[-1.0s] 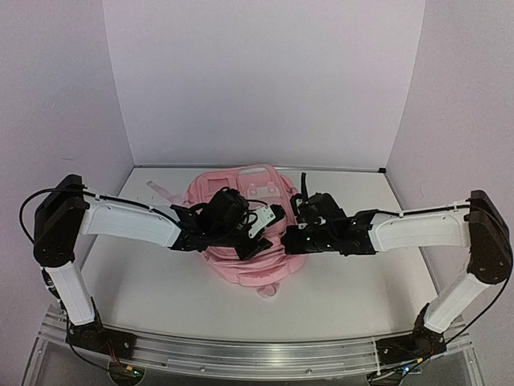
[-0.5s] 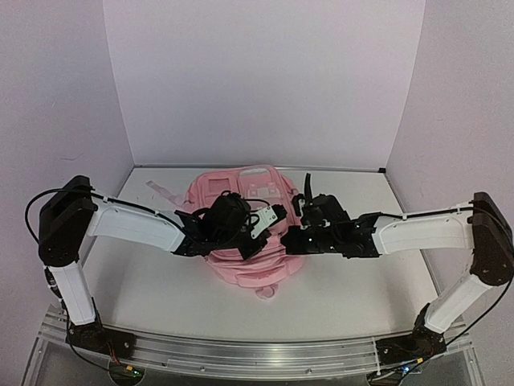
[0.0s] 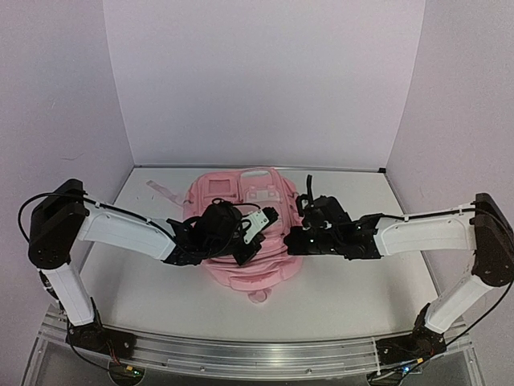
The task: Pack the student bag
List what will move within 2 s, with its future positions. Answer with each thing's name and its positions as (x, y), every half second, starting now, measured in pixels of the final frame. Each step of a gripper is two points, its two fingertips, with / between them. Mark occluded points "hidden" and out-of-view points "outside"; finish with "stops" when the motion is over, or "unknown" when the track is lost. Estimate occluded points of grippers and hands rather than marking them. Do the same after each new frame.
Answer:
left gripper: (261, 246)/(257, 251) (252, 248)/(248, 253) (245, 248)/(239, 254) (239, 236)/(228, 247) (194, 208)/(185, 219)
right gripper: (284, 239)/(284, 243) (282, 236)/(282, 240) (278, 228)/(279, 233) (279, 216)/(286, 226) (320, 202)/(326, 213)

